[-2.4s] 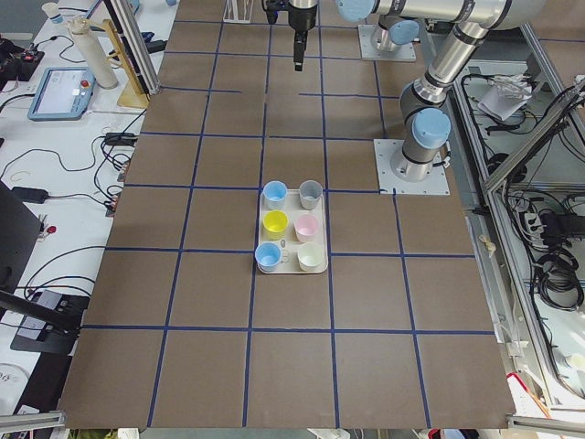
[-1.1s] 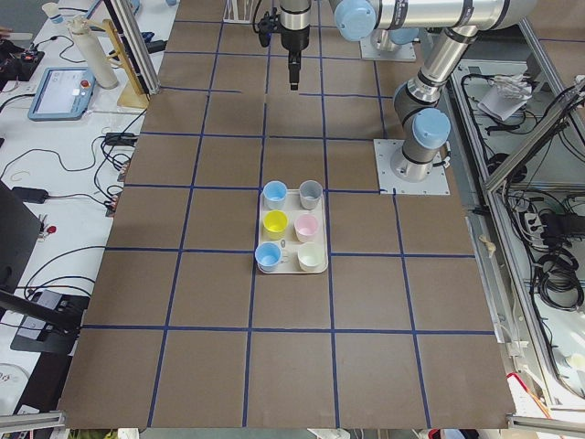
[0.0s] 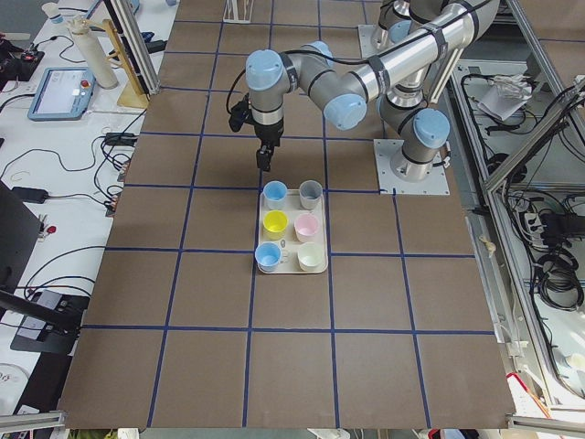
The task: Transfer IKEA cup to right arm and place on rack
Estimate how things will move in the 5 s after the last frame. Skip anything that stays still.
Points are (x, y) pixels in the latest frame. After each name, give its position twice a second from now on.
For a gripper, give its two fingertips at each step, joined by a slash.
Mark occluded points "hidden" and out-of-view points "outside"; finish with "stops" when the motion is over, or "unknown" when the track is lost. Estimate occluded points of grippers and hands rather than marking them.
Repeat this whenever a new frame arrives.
robot's left gripper: (268, 171)/(276, 148) (263, 196)/(273, 175) (266, 204)/(275, 186) (268, 207)/(277, 190) (268, 208)/(276, 192) (269, 208)/(277, 194) (273, 204)/(274, 200) (266, 193)/(266, 193) (251, 150)/(251, 149) (253, 92)/(253, 91) (265, 31)/(264, 31)

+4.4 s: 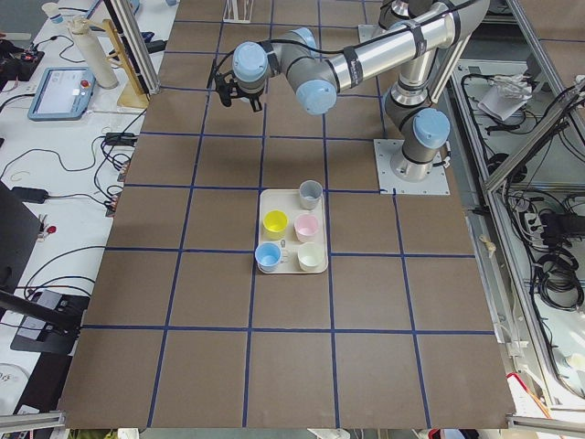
robot's left gripper: (252, 98)/(252, 98) (263, 37)/(263, 36) outside outside outside stops

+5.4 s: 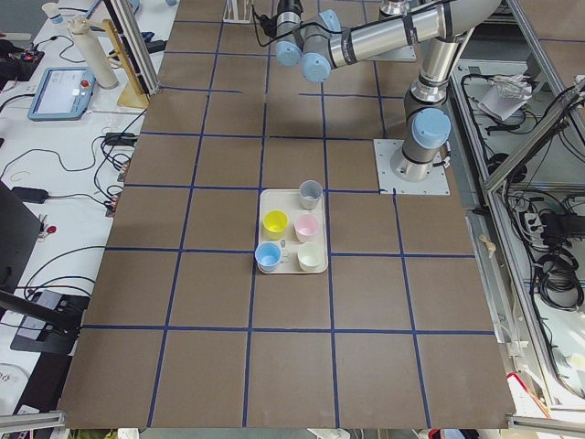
robot's left gripper: outside outside outside (288, 3)/outside (278, 46)/(261, 23) (266, 78)/(252, 55) (272, 101)/(265, 81) (285, 90)/(281, 71) (293, 82)/(292, 64) (297, 81)/(296, 63) (300, 80)/(298, 62)

